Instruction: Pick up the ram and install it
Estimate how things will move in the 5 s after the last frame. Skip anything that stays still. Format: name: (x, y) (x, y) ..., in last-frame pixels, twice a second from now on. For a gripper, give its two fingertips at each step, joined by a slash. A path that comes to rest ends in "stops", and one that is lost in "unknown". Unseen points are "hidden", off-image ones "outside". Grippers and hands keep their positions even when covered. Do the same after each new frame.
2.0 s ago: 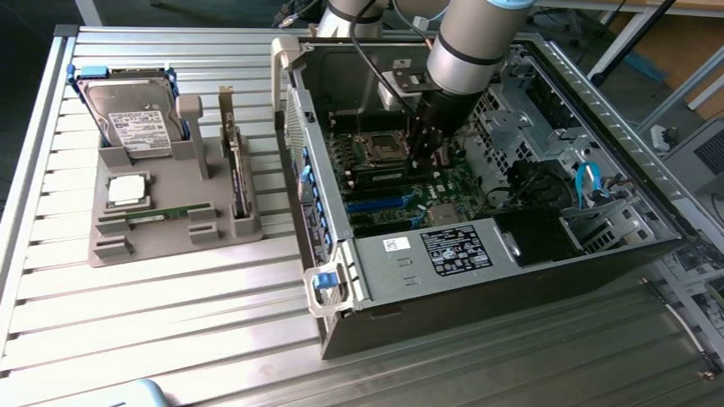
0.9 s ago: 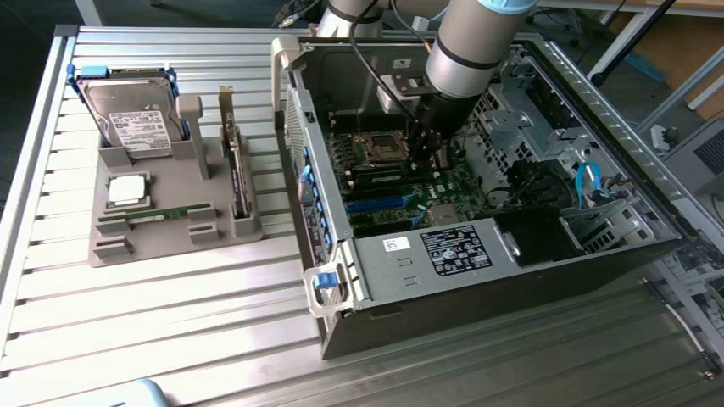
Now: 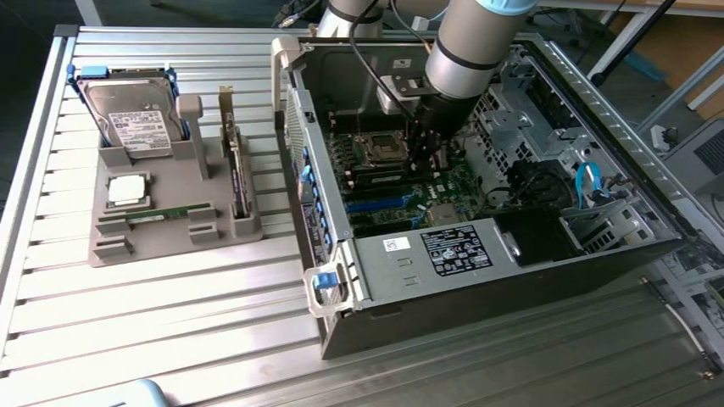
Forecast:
gripper: (411, 173)/(411, 174) (410, 172)/(411, 175) (409, 169)/(412, 177) (409, 169)/(412, 177) (410, 167)/(413, 175) (412, 161)/(416, 170) (415, 155)/(419, 163) (418, 147)/(422, 156) (421, 141)/(425, 149) (423, 136)/(427, 145) (425, 131)/(429, 139)

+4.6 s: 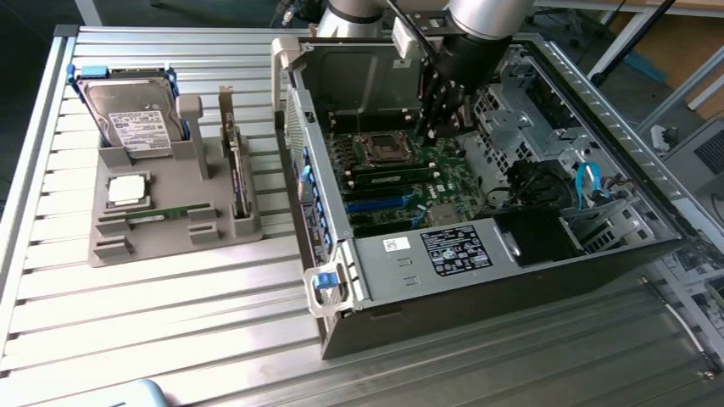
gripper: (423, 135)/(427, 144) (425, 130)/(429, 138) (428, 124)/(432, 133) (428, 123)/(432, 131) (428, 123)/(432, 131) (428, 123)/(432, 131) (430, 127)/(431, 127) (430, 127)/(431, 127) (430, 127)/(431, 127) (432, 127)/(432, 127) (440, 126)/(440, 126)

